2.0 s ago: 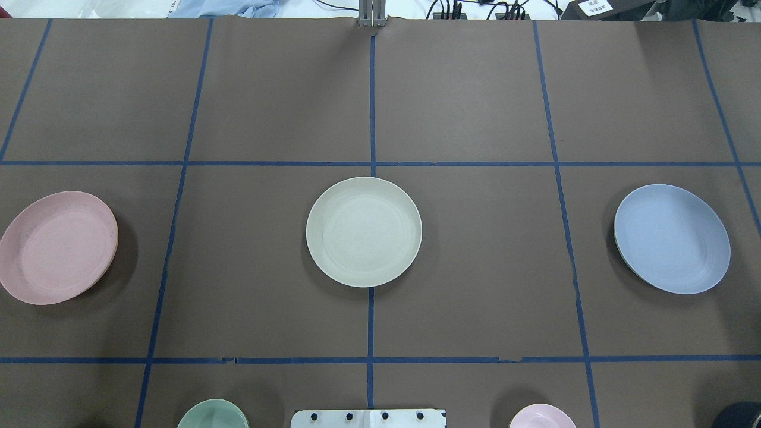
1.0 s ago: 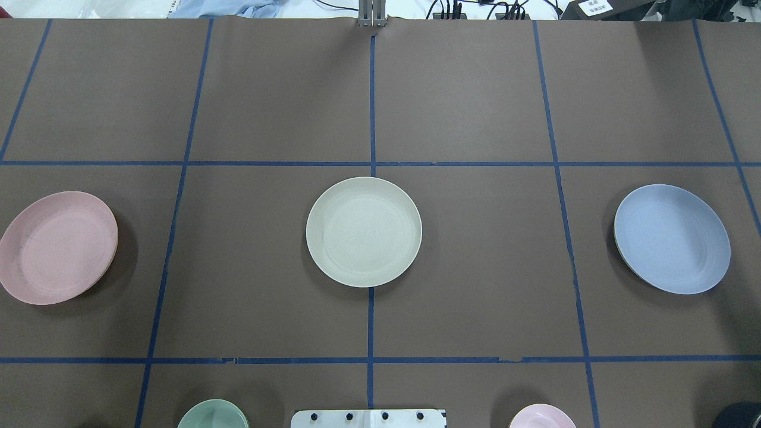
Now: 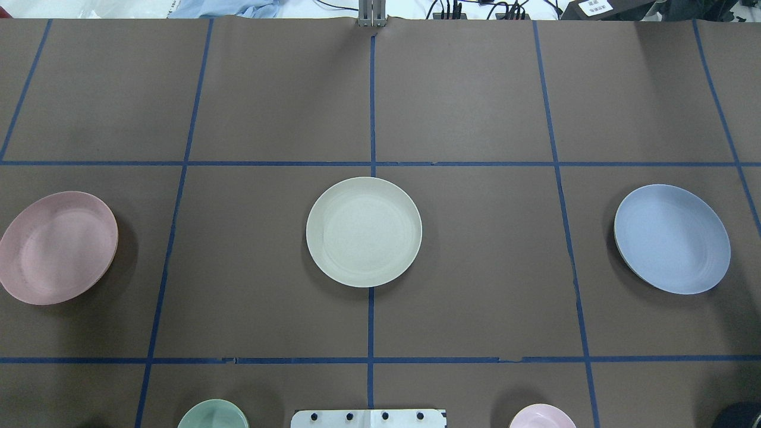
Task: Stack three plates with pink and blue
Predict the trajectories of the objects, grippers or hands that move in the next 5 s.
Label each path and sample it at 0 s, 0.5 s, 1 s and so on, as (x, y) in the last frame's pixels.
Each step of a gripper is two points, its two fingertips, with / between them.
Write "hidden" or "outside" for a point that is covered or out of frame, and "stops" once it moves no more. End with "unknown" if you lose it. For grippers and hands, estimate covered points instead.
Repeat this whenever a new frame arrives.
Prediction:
pink plate: (57, 247) (57, 247) (61, 245) (73, 236) (86, 227) (134, 203) (260, 191) (358, 211) (365, 224) (365, 227) (365, 231)
robot's left gripper: outside outside/(7, 217) (8, 229)/(29, 239) (30, 239)/(41, 245) (32, 222)/(33, 223) (71, 167)/(73, 168) (223, 172)/(225, 172) (305, 198)/(307, 198) (313, 215)/(315, 215) (309, 218)/(315, 218) (293, 213)/(328, 213)

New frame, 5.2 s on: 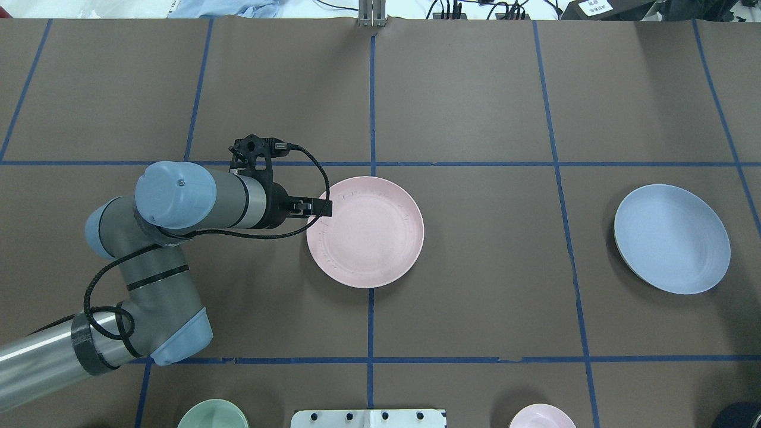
blue plate: (672, 239) (672, 239) (672, 239) (672, 239) (676, 244) (688, 260) (669, 253) (640, 236) (587, 195) (511, 176) (446, 202)
robot's left gripper: (287, 209)/(327, 211) (239, 201)/(279, 212) (213, 192)/(253, 206) (213, 191)/(254, 205) (213, 191)/(254, 205) (213, 191)/(253, 205) (213, 191)/(253, 205) (212, 191)/(253, 205) (209, 190)/(250, 204) (157, 146)/(198, 166) (55, 91)/(100, 120)
robot's right gripper: outside (730, 185)/outside (728, 220)/outside (719, 237)/(746, 232) (713, 249)/(730, 245) (721, 250)/(723, 249) (707, 238)/(709, 238) (694, 227)/(696, 227) (641, 185)/(643, 185) (562, 167)/(563, 168) (474, 199)/(475, 199)

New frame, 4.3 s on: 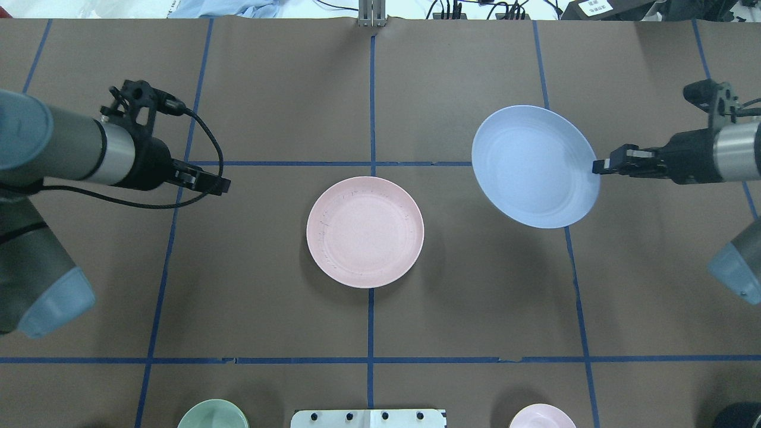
blue plate: (535, 166) (469, 193) (404, 219) (363, 234) stops
robot's left gripper: (188, 171)/(229, 187) (85, 103)/(129, 129) (43, 89)/(87, 118) (43, 93)/(87, 122) (41, 97)/(84, 125) (27, 112)/(71, 139) outside outside outside outside outside
robot's right gripper: (592, 168)/(593, 169) (505, 181)/(506, 182) (436, 230)/(438, 231) (417, 241)/(419, 242) (418, 234)/(425, 236) (418, 207)/(454, 215) (468, 156)/(516, 160) (575, 119)/(624, 110) (742, 132)/outside outside outside

